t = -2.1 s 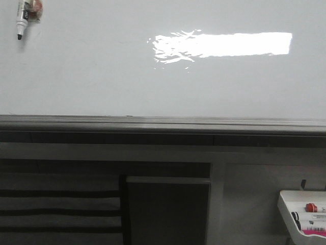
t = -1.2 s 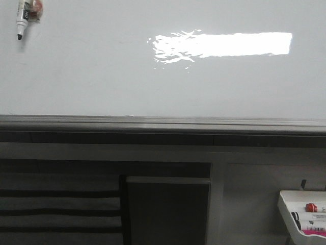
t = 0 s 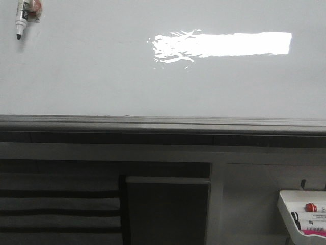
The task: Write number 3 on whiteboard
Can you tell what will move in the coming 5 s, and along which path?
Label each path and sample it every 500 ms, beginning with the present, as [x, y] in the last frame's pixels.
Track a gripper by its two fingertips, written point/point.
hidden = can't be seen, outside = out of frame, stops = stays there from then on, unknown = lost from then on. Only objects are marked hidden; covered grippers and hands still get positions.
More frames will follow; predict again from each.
black-tipped white marker with taped red magnet: [25, 9] [25, 9] [25, 9] [25, 9] [25, 9] [25, 9] [25, 9] [24, 7] [32, 6] [70, 10] [108, 10]
left gripper: outside outside outside outside outside [41, 30]/[12, 21] [38, 28]/[12, 23] [26, 24]/[11, 20] [19, 26]/[14, 14] [45, 38]/[46, 18] [77, 43]/[79, 21]

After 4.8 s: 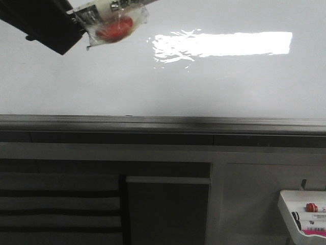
black-tipped white marker with taped red magnet: [104, 11] [115, 9] [123, 1] [123, 0] [122, 0] [123, 0] hidden [287, 20] [218, 4] [194, 21] [210, 43]
left gripper: [73, 44]/[75, 21] [81, 42]/[86, 19] [88, 24]/[93, 4] [88, 22]/[94, 3] [89, 21]/[95, 2] [82, 16]/[87, 1] [63, 5]/[68, 0] outside outside outside outside
right gripper: outside [168, 1]/[160, 0] [162, 0]/[158, 0] [161, 0]/[157, 0] [161, 0]/[157, 0] [161, 0]/[157, 0] outside [314, 20]/[317, 6] outside [203, 21]/[216, 23] [222, 38]/[236, 40]

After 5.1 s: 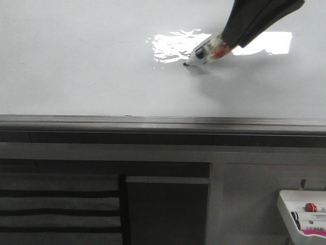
black-tipped white marker with taped red magnet: [214, 47] [228, 67] [186, 27] [152, 7] [138, 11] [137, 9] [134, 5] [134, 4] [131, 2] [124, 2] [117, 1]
left gripper: outside outside outside outside [41, 13]/[39, 0] [81, 22]/[82, 2] [102, 31]/[105, 6] [108, 25]/[107, 7] [108, 23]/[106, 5] [110, 28]/[105, 7] [107, 28]/[102, 5]
right gripper: [227, 42]/[241, 44] [241, 65]/[256, 66] [207, 26]/[220, 26] [180, 8]/[189, 2] [169, 14]/[173, 1] [168, 12]/[172, 0] [164, 9]/[168, 0] [164, 9]/[168, 0] [162, 6]/[166, 0] [159, 4]/[162, 0] outside

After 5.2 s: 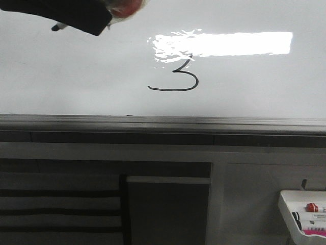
black-tipped white marker with taped red magnet: [115, 0] [35, 18] [9, 31] [3, 31] stops
left gripper: [105, 26]/[100, 4] [38, 38]/[39, 21] [12, 56]/[19, 36] [10, 55]/[17, 38] [13, 55]/[15, 39] outside outside outside outside outside outside

